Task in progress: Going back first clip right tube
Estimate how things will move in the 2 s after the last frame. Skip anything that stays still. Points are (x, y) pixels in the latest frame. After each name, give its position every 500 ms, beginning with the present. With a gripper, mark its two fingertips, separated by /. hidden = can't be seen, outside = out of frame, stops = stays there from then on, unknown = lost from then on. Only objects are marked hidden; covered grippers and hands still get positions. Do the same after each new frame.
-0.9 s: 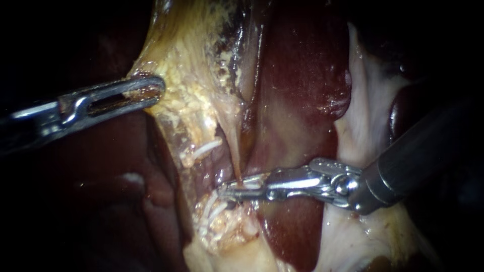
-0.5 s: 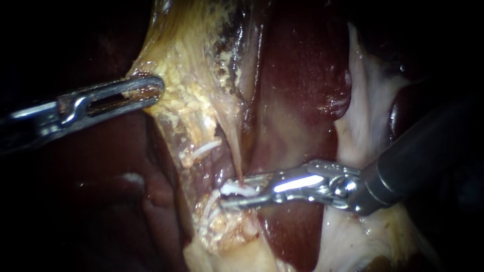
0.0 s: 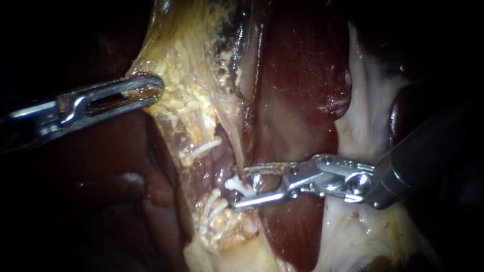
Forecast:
white surgical clip: (240, 186) (239, 190) (243, 190) (246, 191) (250, 192)
yellowish gallbladder tissue: (199, 70) (199, 70) (207, 70) (216, 70) (225, 70)
left gripper: (163, 82)/(160, 92) (162, 82)/(160, 92) (180, 84)/(177, 94) (198, 86)/(195, 97) (216, 88)/(213, 99)
right gripper: (242, 168)/(230, 206) (245, 170)/(243, 210) (259, 154)/(258, 198) (273, 139)/(274, 186) (287, 123)/(290, 175)

